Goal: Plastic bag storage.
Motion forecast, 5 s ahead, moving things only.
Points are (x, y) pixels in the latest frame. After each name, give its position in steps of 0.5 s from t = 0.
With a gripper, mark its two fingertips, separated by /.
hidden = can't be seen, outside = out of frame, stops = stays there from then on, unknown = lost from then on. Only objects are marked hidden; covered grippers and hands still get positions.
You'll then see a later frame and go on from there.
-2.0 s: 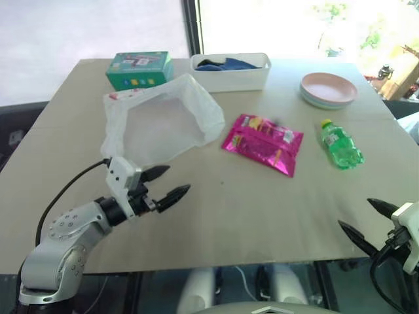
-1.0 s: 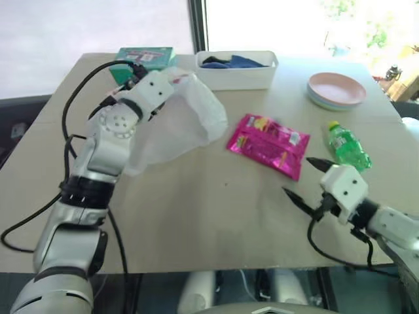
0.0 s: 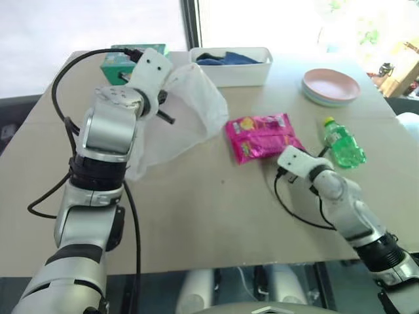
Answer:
white plastic bag: (170, 118) (173, 119) (175, 120) (174, 137) (172, 153) (170, 151) (170, 144) (176, 150) (179, 152) (181, 152) (183, 152)
pink snack packet: (263, 137) (229, 148) (195, 154) (200, 148) (194, 148) (182, 146) (169, 143) (183, 139) (185, 142) (187, 142) (190, 143)
green soda bottle: (344, 145) (341, 142) (338, 141) (336, 140) (336, 140) (339, 141) (344, 143) (340, 141) (340, 141) (333, 146) (324, 152)
left gripper: (160, 92)/(165, 96) (171, 91)/(175, 95) (181, 91)/(183, 94) (186, 110)/(187, 113) (200, 113)/(201, 115) (202, 108)/(204, 111) (208, 102)/(209, 105) (217, 90)/(218, 92) (228, 101)/(230, 104) stops
right gripper: (291, 148)/(295, 145) (267, 142)/(270, 139) (241, 139)/(242, 137) (237, 135)/(240, 132) (226, 134)/(231, 130) (212, 140)/(225, 119) (194, 152)/(205, 128) (261, 148)/(274, 126) (338, 128)/(344, 123) (326, 144)/(335, 131) (314, 164)/(325, 142)

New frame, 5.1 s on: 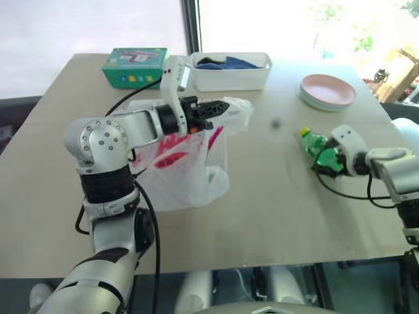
white plastic bag: (183, 152) (180, 153) (173, 153) (156, 148) (145, 151) (170, 147) (204, 141) (197, 140) (197, 139) (193, 136) (195, 136)
pink snack packet: (191, 143) (186, 144) (174, 145) (143, 148) (135, 149) (176, 145) (233, 141) (238, 147) (236, 147) (228, 145) (217, 141)
green soda bottle: (323, 153) (305, 152) (227, 155) (161, 162) (156, 164) (166, 162) (180, 159) (183, 157) (183, 156) (181, 153) (182, 152)
left gripper: (228, 103)/(230, 105) (232, 103)/(233, 105) (230, 90)/(232, 93) (177, 57)/(180, 59) (84, 108)/(97, 107) (108, 144)/(126, 146) (181, 109)/(197, 118) (175, 90)/(194, 102) (189, 163)/(203, 189) (163, 162)/(181, 182) (166, 149)/(170, 153)
right gripper: (312, 168)/(323, 144) (295, 167)/(309, 144) (228, 176)/(243, 148) (184, 173)/(191, 146) (174, 181)/(182, 156) (168, 187)/(181, 167) (182, 182)/(203, 166) (250, 149)/(273, 129) (268, 137)/(289, 133) (260, 135)/(263, 133) (257, 122)/(259, 119)

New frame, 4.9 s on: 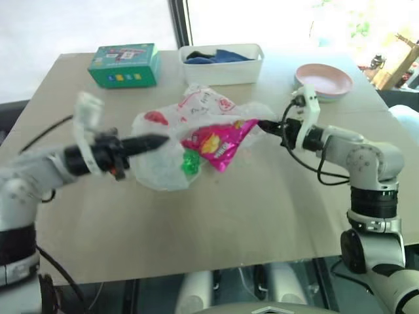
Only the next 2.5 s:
white plastic bag: (195, 135) (193, 139) (198, 138) (196, 132) (205, 90) (234, 130)
pink snack packet: (217, 141) (213, 142) (218, 144) (215, 139) (219, 84) (262, 106)
green soda bottle: (182, 150) (180, 163) (184, 157) (172, 147) (200, 122) (202, 142)
left gripper: (166, 137)/(170, 139) (170, 198)/(174, 208) (169, 196)/(187, 202) (170, 163)/(174, 163) outside (178, 99)/(182, 101)
right gripper: (257, 124)/(259, 122) (260, 111)/(262, 108) (262, 115)/(264, 113) (262, 113)/(264, 111) (278, 8)/(280, 5) (289, 69)/(291, 67)

